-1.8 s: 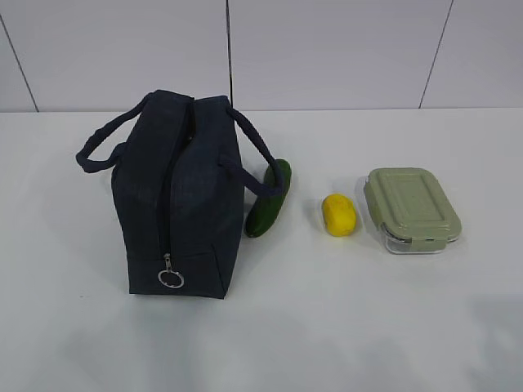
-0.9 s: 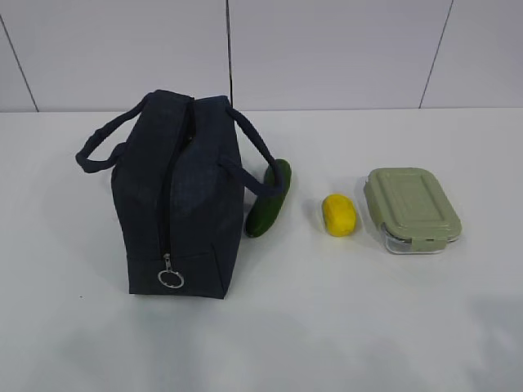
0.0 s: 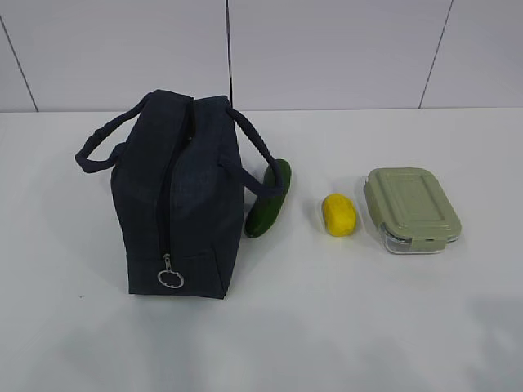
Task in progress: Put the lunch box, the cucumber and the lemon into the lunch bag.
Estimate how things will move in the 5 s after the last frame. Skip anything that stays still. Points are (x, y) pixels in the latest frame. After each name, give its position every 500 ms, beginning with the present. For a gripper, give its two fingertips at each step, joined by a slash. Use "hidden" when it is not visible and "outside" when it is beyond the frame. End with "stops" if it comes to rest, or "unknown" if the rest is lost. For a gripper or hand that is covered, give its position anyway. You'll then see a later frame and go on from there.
robot's right gripper: outside outside outside (472, 162)/(509, 166) (497, 147)/(521, 165) (476, 135)/(493, 157) (462, 169)/(477, 186) (446, 184)/(464, 206) (426, 190)/(444, 207) (414, 196)/(432, 212) (399, 200)/(415, 218)

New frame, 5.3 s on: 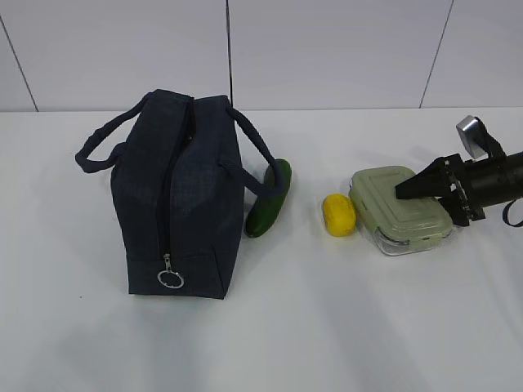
navy lunch bag: (178, 194) (178, 194) (178, 194) (178, 194) (178, 194) (176, 194) (159, 184) (114, 144) (116, 152) stops
green-lidded lunch box: (401, 210) (398, 211) (394, 212) (391, 212) (391, 212) (391, 212) (391, 212) (391, 212) (391, 211) (388, 198) (389, 166)
robot's left gripper: outside outside outside outside (56, 174)/(89, 173) (121, 174)/(149, 173) (124, 172)/(126, 172) (63, 115)/(65, 116) (71, 121)/(73, 121) stops
robot's right gripper: (394, 201)/(409, 218) (397, 202)/(407, 214) (401, 201)/(411, 212) (402, 200)/(412, 210) (402, 200)/(412, 211) (402, 200)/(412, 211) (402, 200)/(412, 211) (402, 200)/(412, 211) (402, 198)/(412, 209) (399, 188)/(409, 200) (401, 152)/(411, 166)

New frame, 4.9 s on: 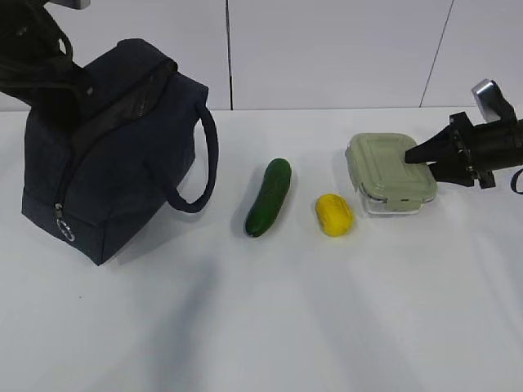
navy lunch bag: (114, 152) (113, 152) (120, 152) (149, 155) (157, 159) (154, 162) (150, 165) (164, 192) (154, 198) (149, 200) (150, 199)
green-lidded lunch box: (391, 173) (371, 127) (308, 83) (253, 61) (236, 91) (253, 141) (226, 159) (200, 177) (174, 196) (163, 204) (155, 208)
green cucumber: (269, 198) (269, 198) (269, 198) (269, 198) (269, 198) (269, 198) (269, 198) (272, 195) (278, 192) (282, 194) (282, 194)
robot's left gripper: (70, 121)/(72, 122) (69, 121)/(71, 122) (76, 122)/(78, 123) (109, 124)/(111, 124) (131, 126)/(133, 127) (148, 125)/(150, 126) (155, 130)/(157, 131) (168, 153)/(169, 153) (173, 159)/(175, 159) (180, 176)/(182, 176) (179, 176)/(181, 176)
robot's right gripper: (400, 160)/(410, 173) (382, 118)/(391, 132) (315, 62)/(324, 81) (264, 42)/(275, 63) (247, 73)/(261, 90) (261, 121)/(275, 133) (233, 145)/(245, 159) (206, 153)/(221, 165) (171, 191)/(186, 203) (174, 196)/(190, 208) (166, 195)/(184, 213)

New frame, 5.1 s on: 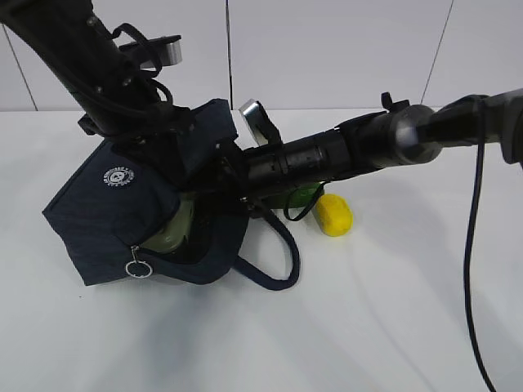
navy lunch bag: (150, 198) (150, 198) (148, 200) (146, 202) (145, 203) (145, 203) (145, 204) (145, 203) (147, 194) (150, 189) (162, 188)
green-lidded lunch box: (154, 209) (154, 210) (154, 212) (153, 214) (153, 215) (153, 215) (152, 216) (152, 214) (153, 207) (156, 201) (168, 195)
green cucumber: (282, 194) (282, 194) (282, 194) (283, 194) (281, 194) (279, 193) (280, 171) (297, 98) (288, 92) (265, 150) (227, 182)
robot's left gripper: (178, 176)/(180, 176) (174, 177)/(176, 177) (163, 186)/(165, 186) (160, 189)/(161, 189) (159, 190)/(161, 190) (158, 192)/(160, 192) (157, 194)/(159, 194) (159, 190)/(161, 191) (165, 170)/(166, 171) (168, 165)/(170, 165) (188, 158)/(190, 158)
robot's right gripper: (171, 193)/(189, 211) (265, 129)/(281, 140) (311, 143)/(326, 132) (287, 188)/(297, 170) (290, 193)/(297, 173) (286, 216)/(292, 195) (284, 195)/(288, 183) (307, 121)/(318, 114) (285, 119)/(297, 119) (271, 190)/(281, 193) (216, 213)/(229, 215)

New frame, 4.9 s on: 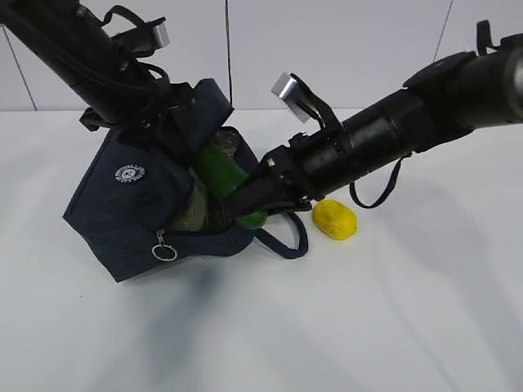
navy lunch bag: (160, 188) (168, 189) stops
green-lidded lunch box: (167, 194) (173, 197) (174, 197) (174, 198) (175, 200) (176, 202) stops
green cucumber: (230, 184) (214, 173) (208, 165) hidden hidden hidden hidden hidden hidden hidden hidden
yellow lemon: (334, 220) (334, 220) (334, 220) (334, 220) (334, 220) (334, 220) (334, 220) (334, 220) (327, 208) (317, 191) (306, 173)
robot's right gripper: (221, 217)/(233, 219) (199, 202)/(212, 207) (190, 195)/(204, 203) (186, 197)/(205, 207) (223, 184)/(240, 191) (296, 162)/(316, 156) (328, 184)/(350, 171) (321, 216)/(343, 204) (320, 232)/(341, 220) (321, 231)/(337, 223) (307, 200)/(323, 195)

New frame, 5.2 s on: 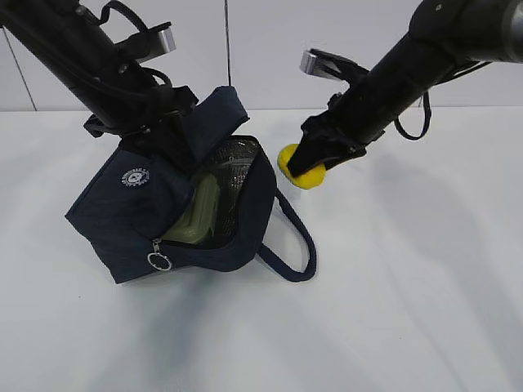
navy lunch bag: (172, 192) (172, 192) (172, 192) (172, 192) (172, 192) (172, 192) (170, 193) (170, 193) (222, 181) (273, 169) (312, 159)
yellow lemon: (302, 166) (254, 153) (225, 181) (215, 199) (220, 194) (220, 194) (220, 195) (224, 198) hidden hidden hidden
robot's left gripper: (190, 167)/(192, 167) (190, 167)/(192, 167) (190, 167)/(192, 167) (190, 167)/(191, 167) (190, 167)/(191, 167) (189, 168)/(191, 168) (189, 169)/(191, 169) (189, 170)/(190, 170) (211, 162)/(212, 161) (291, 129)/(293, 128) (317, 150)/(318, 149)
robot's right gripper: (287, 178)/(302, 176) (244, 149)/(258, 152) (208, 176)/(224, 180) (202, 173)/(221, 178) (236, 169)/(253, 175) (263, 193)/(282, 199) (242, 207)/(260, 218) (238, 218)/(239, 218) (259, 162)/(259, 163) (311, 116)/(311, 116) (325, 115)/(326, 115)

